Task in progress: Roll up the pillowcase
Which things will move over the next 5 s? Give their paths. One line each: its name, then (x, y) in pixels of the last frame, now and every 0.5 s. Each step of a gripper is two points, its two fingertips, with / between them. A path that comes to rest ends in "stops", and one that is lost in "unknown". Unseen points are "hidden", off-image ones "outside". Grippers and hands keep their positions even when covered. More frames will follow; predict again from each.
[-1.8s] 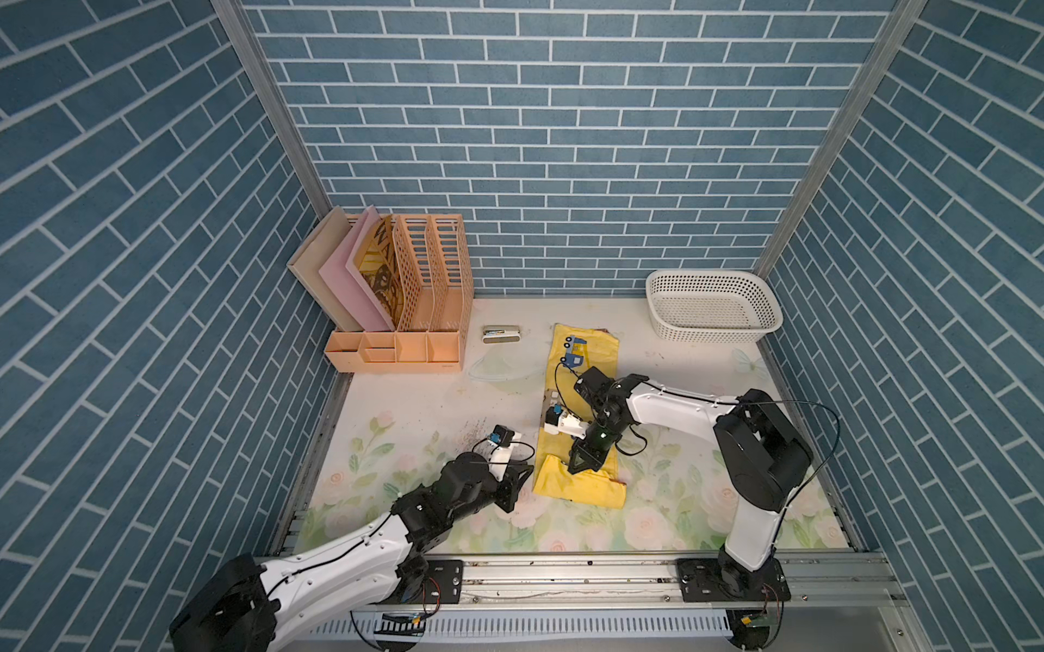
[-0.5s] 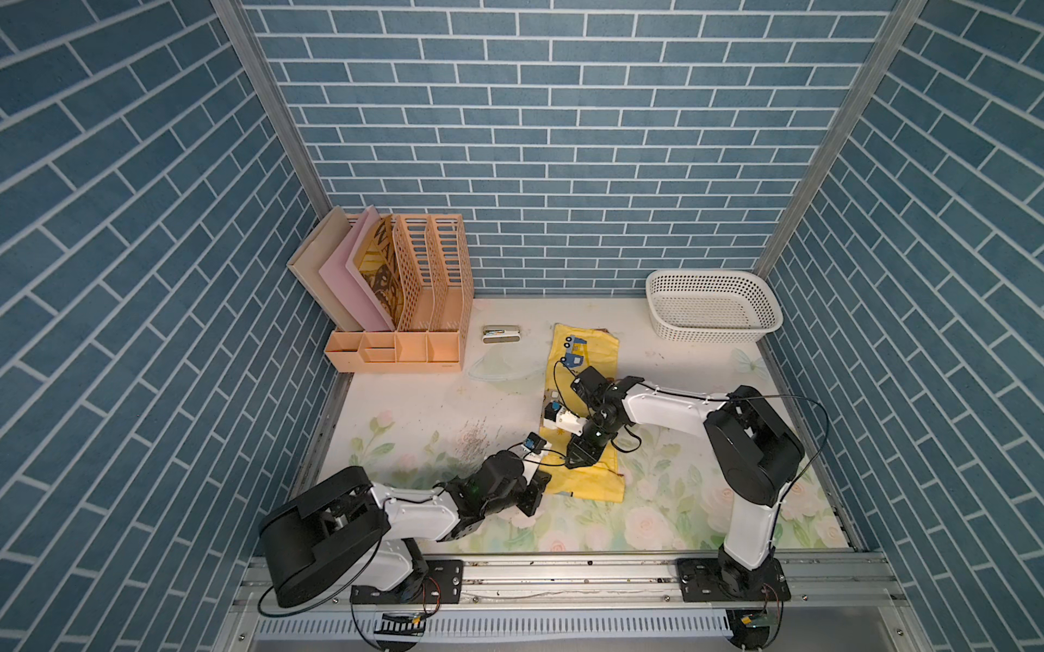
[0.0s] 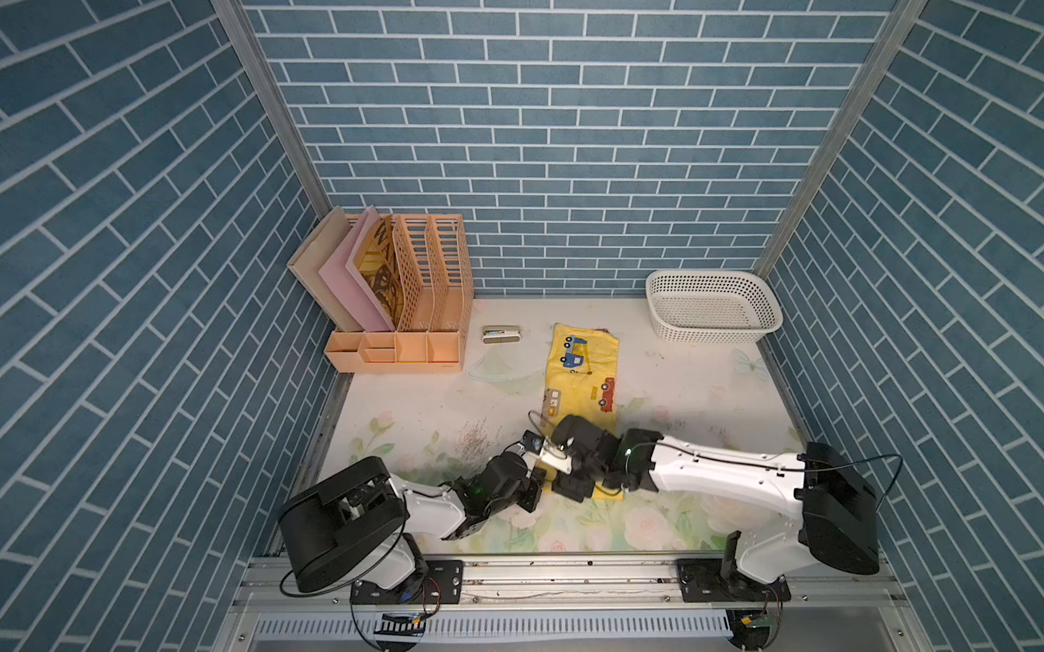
robot's left gripper: (543, 473)/(544, 473) (534, 470)/(535, 471) (532, 471)/(532, 471) (525, 450)/(525, 450) (516, 445)/(517, 445) (533, 451)/(534, 452) (548, 433)/(549, 434) (549, 429)/(550, 429) (544, 435)/(544, 435) stops
robot's right gripper: (556, 481)/(567, 445) (577, 509)/(587, 473) (574, 515)/(580, 489) (576, 499)/(576, 498) (565, 473)/(565, 472) (570, 455)/(571, 454) (571, 453)/(571, 452) (572, 456)/(573, 454) (565, 449)/(573, 423) (556, 475)/(564, 447) (544, 495)/(551, 464)

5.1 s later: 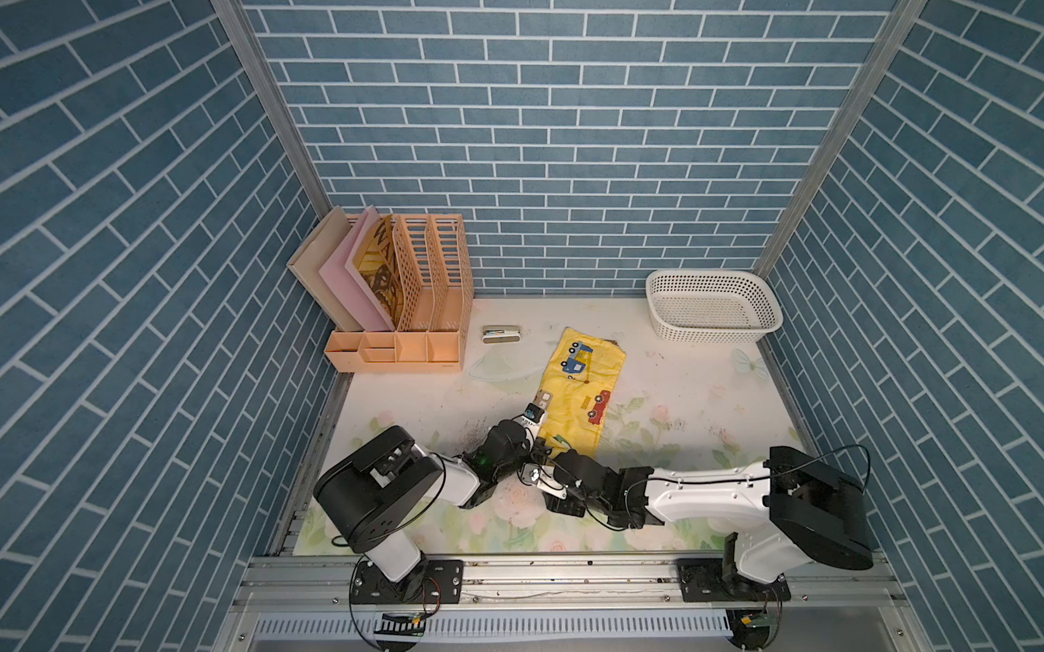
robot's left gripper: (543, 440)/(543, 441) (541, 441)/(542, 441) (527, 432)/(535, 437) (484, 390)/(506, 393) (491, 414)/(507, 419) (523, 420)/(536, 428) (542, 425)/(548, 429) (537, 427)/(543, 430) (536, 423)/(542, 426) (503, 394)/(513, 397) (522, 419)/(531, 424)
robot's right gripper: (545, 494)/(552, 464) (550, 476)/(556, 456) (546, 465)/(546, 464) (560, 493)/(560, 492) (564, 463)/(564, 462) (568, 455)/(568, 455) (569, 454)/(571, 448) (560, 489)/(566, 455) (564, 475)/(570, 451) (561, 464)/(561, 463) (563, 459)/(563, 458)

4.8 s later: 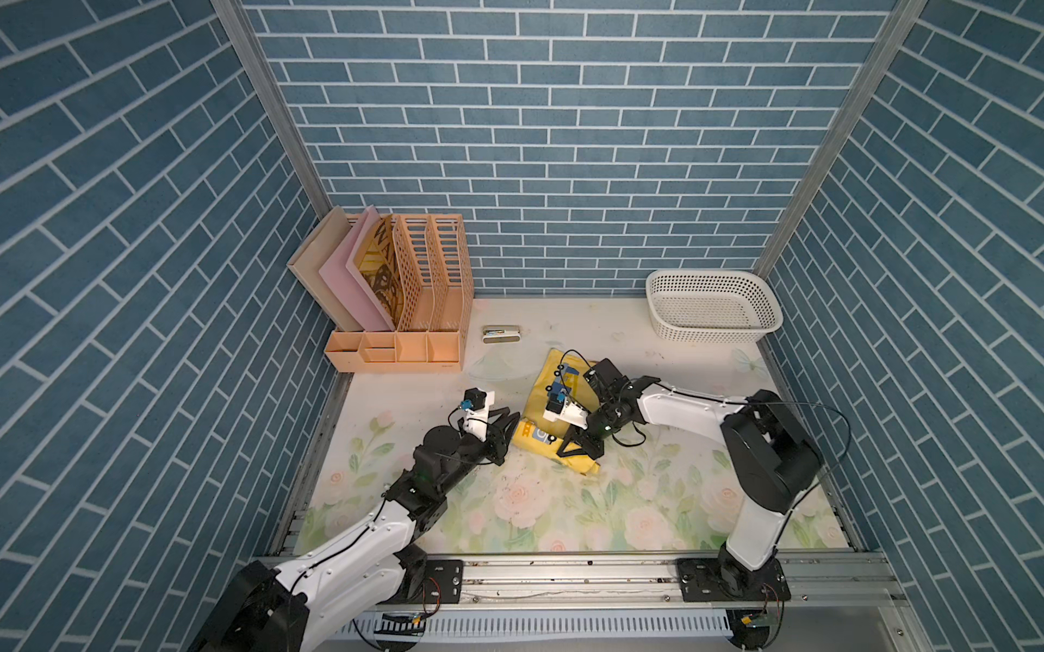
yellow printed pillowcase: (561, 411) (565, 413) (566, 414) (566, 411) (568, 405) (566, 407) (554, 422) (547, 430) stops
robot's left gripper: (510, 410)/(520, 415) (538, 417)/(545, 422) (539, 415)/(544, 418) (536, 412)/(540, 414) (533, 410)/(537, 412) (509, 395)/(522, 399) (497, 391)/(511, 395) (502, 400)/(515, 405) (522, 412)/(531, 416) (524, 428)/(530, 431) (519, 425)/(526, 427)
robot's right gripper: (559, 455)/(559, 454) (562, 459)/(562, 457) (566, 457)/(571, 438) (560, 488)/(571, 443) (547, 469)/(558, 435) (561, 453)/(562, 451) (546, 467)/(546, 465) (549, 463)/(549, 462) (547, 471)/(548, 470) (550, 468)/(554, 447) (564, 489)/(572, 444)

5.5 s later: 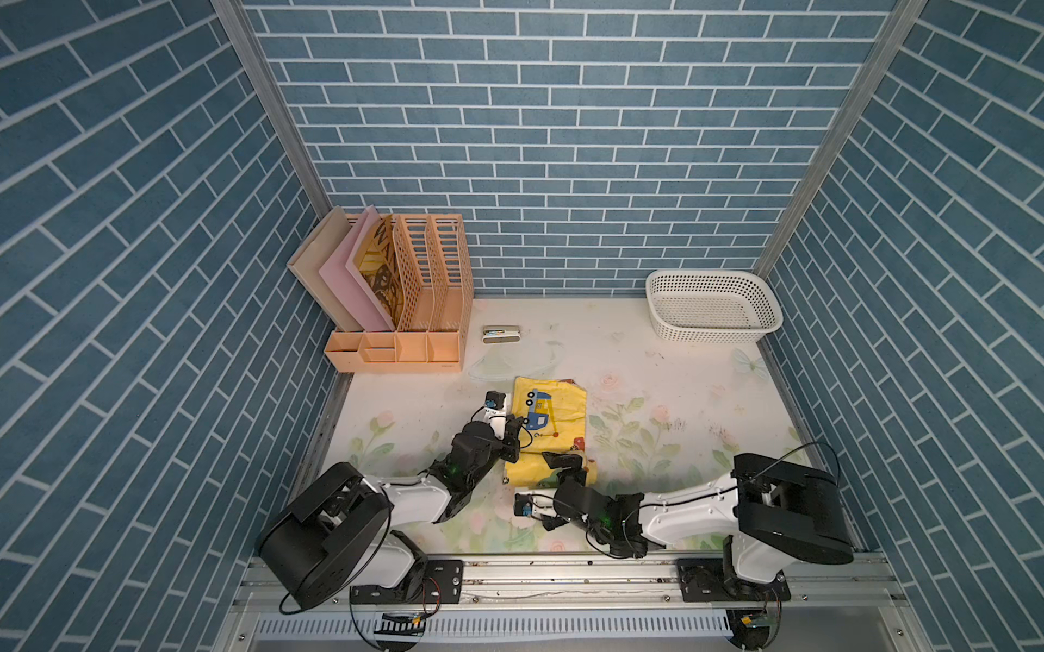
robot's left gripper: (514, 416)/(522, 419) (504, 409)/(513, 411) (500, 409)/(508, 412) (513, 416)/(520, 419) (527, 416)/(532, 418) (516, 409)/(522, 411) (512, 406)/(518, 407) (502, 400)/(509, 401) (499, 402)/(506, 404) (499, 415)/(506, 418) (515, 428)/(518, 429)
robot's right gripper: (539, 496)/(545, 454) (538, 470)/(541, 456) (538, 449)/(538, 447) (540, 464)/(540, 463) (541, 460)/(544, 454) (558, 433)/(575, 393) (557, 493)/(564, 451) (554, 456)/(554, 454) (534, 451)/(534, 450) (536, 463)/(536, 463) (534, 460)/(534, 459)

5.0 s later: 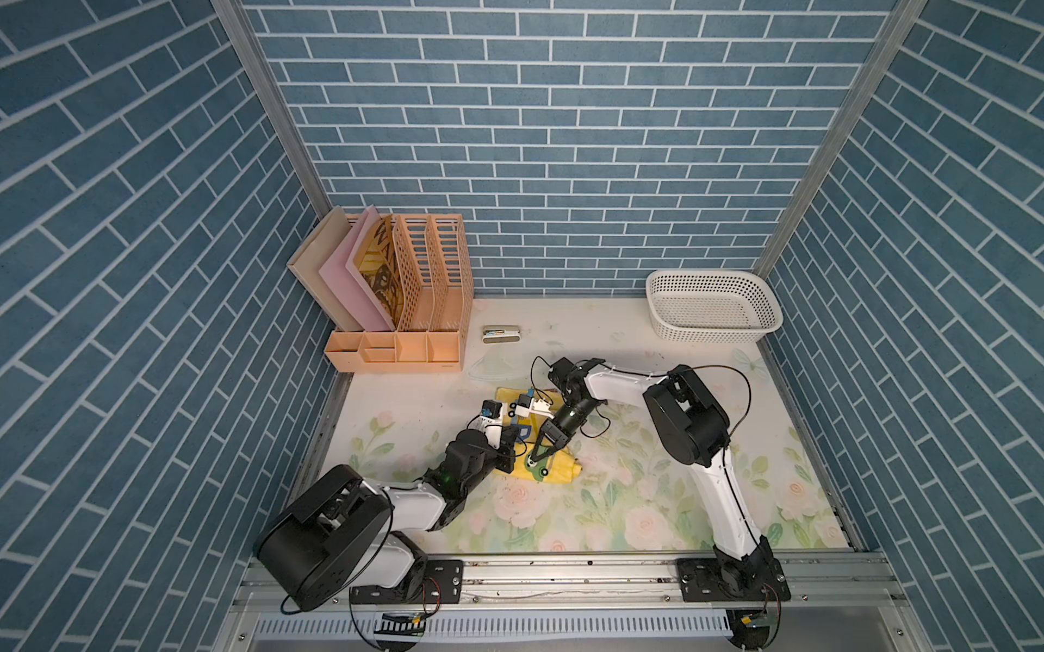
yellow printed pillowcase: (533, 437) (535, 435) (535, 435) (533, 433) (527, 426) (525, 435) (525, 447) (517, 452) stops
robot's left gripper: (515, 428)/(518, 429) (514, 433)/(516, 434) (513, 432)/(514, 432) (513, 429)/(515, 429) (500, 408)/(504, 409) (497, 420)/(500, 420) (492, 419)/(494, 419) (488, 419)/(489, 420) (495, 428)/(495, 429) (490, 424)/(491, 424) (483, 419)/(484, 419)
robot's right gripper: (534, 460)/(534, 459) (531, 456)/(537, 451) (538, 488)/(544, 439) (533, 483)/(539, 443) (525, 462)/(525, 460) (531, 455)/(531, 453) (527, 454)/(527, 453) (512, 459)/(513, 458) (503, 461)/(516, 450) (530, 495)/(540, 447) (508, 488)/(517, 448)

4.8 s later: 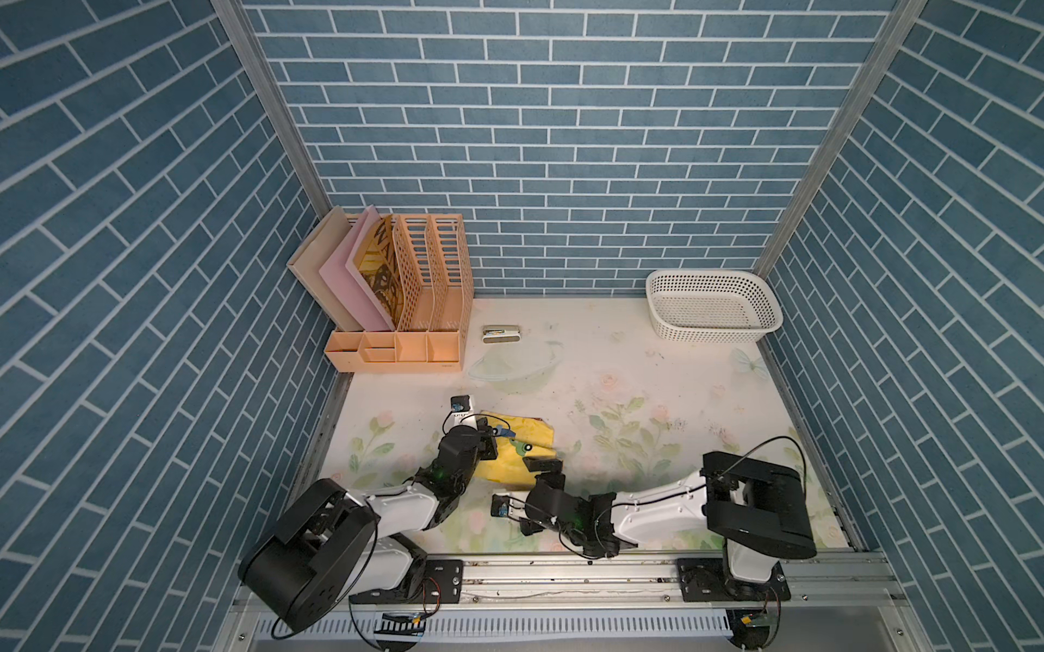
yellow printed pillowcase: (516, 452) (517, 442) (530, 451) (529, 462) (530, 466) (533, 466) (533, 466) (533, 463) (524, 462) (570, 408) (635, 332)
robot's left gripper: (485, 420)/(486, 420) (480, 419)/(481, 419) (474, 414)/(475, 413) (483, 418)/(483, 418) (500, 421)/(501, 421) (509, 423)/(510, 423) (507, 422)/(508, 422) (507, 422)/(507, 422) (497, 412)/(503, 413) (439, 392)/(467, 388) (425, 403)/(454, 396)
robot's right gripper: (520, 502)/(526, 459) (513, 462)/(514, 457) (525, 471)/(525, 468) (527, 471)/(527, 470) (528, 467)/(529, 467) (527, 468)/(539, 455) (539, 497)/(547, 449) (529, 486)/(533, 442) (520, 467)/(520, 465) (559, 422)/(560, 418) (654, 290)/(655, 286)

